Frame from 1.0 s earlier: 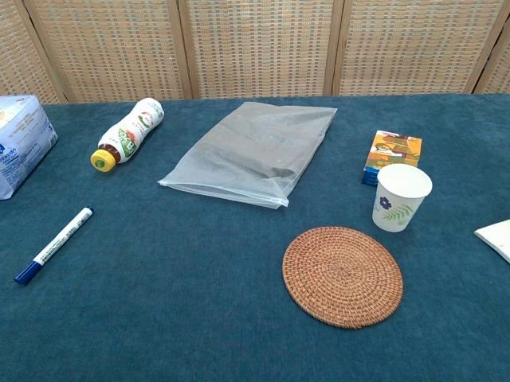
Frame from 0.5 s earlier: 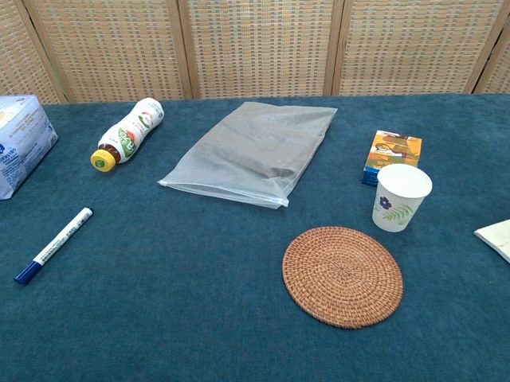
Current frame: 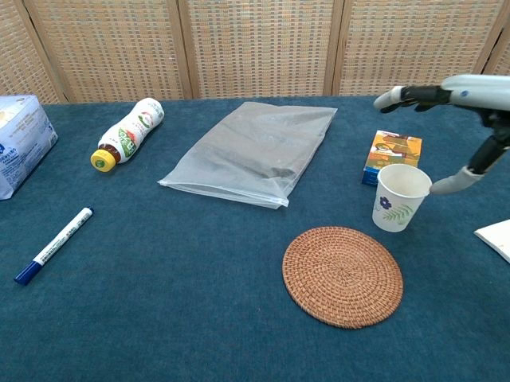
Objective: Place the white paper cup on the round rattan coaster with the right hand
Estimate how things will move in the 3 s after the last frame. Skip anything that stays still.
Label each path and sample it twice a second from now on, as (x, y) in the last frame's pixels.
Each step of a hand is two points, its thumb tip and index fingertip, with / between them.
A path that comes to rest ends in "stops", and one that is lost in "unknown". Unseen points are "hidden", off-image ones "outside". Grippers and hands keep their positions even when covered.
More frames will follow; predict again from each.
white paper cup with flower print: (400, 197) (400, 197) (409, 197) (373, 206) (363, 241) (364, 248) (352, 247)
right robot hand: (432, 189)/(376, 105) (403, 212)/(353, 150) (403, 208)/(375, 169) (378, 218)/(335, 174) (366, 256)/(320, 215) (369, 265)/(315, 218) (370, 270)/(288, 201)

